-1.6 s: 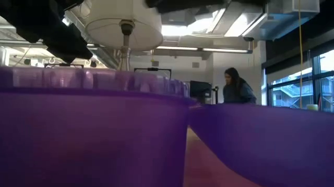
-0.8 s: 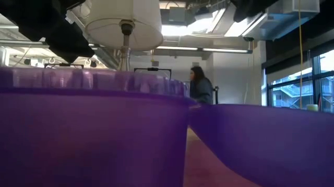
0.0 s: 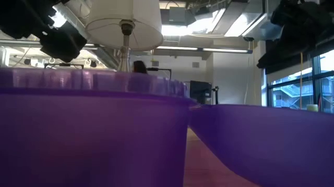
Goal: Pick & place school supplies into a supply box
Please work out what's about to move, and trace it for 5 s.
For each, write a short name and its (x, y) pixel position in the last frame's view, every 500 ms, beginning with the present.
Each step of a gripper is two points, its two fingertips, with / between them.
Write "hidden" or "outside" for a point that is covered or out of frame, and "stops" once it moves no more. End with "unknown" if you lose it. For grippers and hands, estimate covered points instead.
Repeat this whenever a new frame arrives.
yellow marker: hidden hidden hidden hidden hidden hidden (118, 47) (123, 27) hidden hidden hidden
robot's left gripper: (78, 54)/(46, 33) (98, 97)/(87, 99) (104, 105)/(95, 109) (104, 118)/(94, 122) (99, 125)/(94, 126) (95, 118)/(94, 118) (114, 59)/(111, 58) (116, 43)/(111, 43) (116, 98)/(109, 100) (86, 111)/(79, 114) (102, 105)/(92, 110)
robot's right gripper: (257, 59)/(256, 63) (254, 64)/(254, 68) stops

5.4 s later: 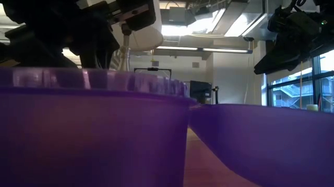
robot's left gripper: (100, 106)/(90, 111) (96, 110)/(86, 114) (100, 103)/(83, 111) (135, 21)/(122, 21) outside (105, 5)/outside (102, 3)/outside stops
robot's right gripper: (253, 65)/(253, 69) (253, 66)/(253, 69) (254, 66)/(254, 69) (247, 65)/(249, 68) (261, 85)/(265, 86) (266, 103)/(270, 102) (267, 114)/(272, 113) (267, 122)/(271, 121) (269, 123)/(270, 123) (273, 114)/(274, 114) (215, 60)/(215, 61)

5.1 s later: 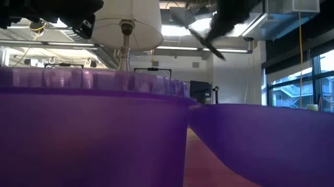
black pen: (198, 37) (162, 32) (133, 74) (141, 77) (149, 84) hidden hidden hidden hidden hidden hidden
purple supply box: (151, 133) (151, 133) (151, 133) (152, 133) (157, 133) stops
robot's left gripper: (101, 2)/outside (101, 4)/outside (100, 11)/(92, 4) (98, 17)/(91, 10) (98, 18)/(90, 12) (98, 18)/(90, 11) (96, 13)/(87, 5) (98, 9)/(89, 1) (137, 14)/(134, 8) (156, 65)/(155, 64) (160, 68)/(155, 67)
robot's right gripper: (203, 40)/(202, 41) (168, 52)/(165, 50) (156, 93)/(152, 89) (160, 100)/(154, 95) (165, 106)/(160, 102) (164, 105)/(151, 94) (207, 38)/(201, 38) (259, 77)/(258, 78) (258, 93)/(259, 92) (255, 92)/(256, 92) (272, 112)/(274, 111)

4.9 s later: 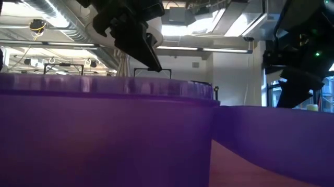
robot's left gripper: (159, 69)/(156, 67) (157, 70)/(153, 66) (162, 73)/(159, 72) (170, 107)/(162, 110) (167, 115)/(161, 117) (166, 124)/(161, 126) (160, 126)/(158, 127) (146, 130)/(145, 130) (139, 131)/(137, 132) (141, 131)/(139, 132) (142, 131)/(141, 131)
robot's right gripper: (273, 111)/(275, 110) (268, 110)/(270, 110) stops

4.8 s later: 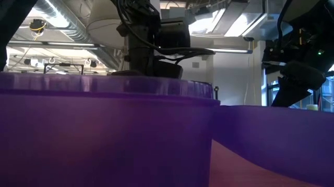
orange ruler: hidden hidden (176, 69) (103, 25) (60, 77) (75, 102) (102, 122) (125, 125) (159, 130) (172, 140) (154, 157)
purple supply box: (159, 134) (159, 134) (159, 134) (159, 134) (159, 134) (159, 134) (159, 134) (158, 134) (161, 133) (165, 131) (166, 131)
robot's left gripper: (141, 131)/(141, 131) (145, 116)/(145, 116) (133, 75)/(133, 75) (112, 59)/(111, 59) (117, 101)/(116, 101) (126, 106)/(123, 107) (142, 104)/(140, 105) (148, 102)/(146, 103) (158, 98)/(154, 99) (156, 98)/(152, 100) (157, 97)/(148, 101)
robot's right gripper: (267, 110)/(268, 109) (268, 110)/(268, 109) (273, 113)/(273, 113) (275, 114)/(275, 114) (271, 112)/(271, 112) stops

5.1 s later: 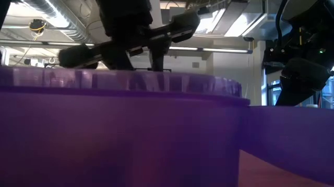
robot's left gripper: (161, 96)/(150, 101) (133, 51)/(123, 50) (116, 38)/(107, 35) (114, 23)/(106, 18) (113, 24)/(104, 20) (113, 25)/(104, 21) (112, 26)/(104, 22) (112, 26)/(104, 22) (109, 33)/(101, 29) (111, 37)/(103, 34) (110, 37)/(103, 34)
robot's right gripper: (271, 112)/(271, 112) (228, 55)/(227, 58) (205, 55)/(206, 59) (193, 97)/(196, 98) (193, 117)/(196, 116) (193, 117)/(196, 117) (194, 117)/(198, 117) (187, 105)/(194, 105) (192, 111)/(197, 112) (193, 119)/(198, 119) (195, 123)/(198, 123)

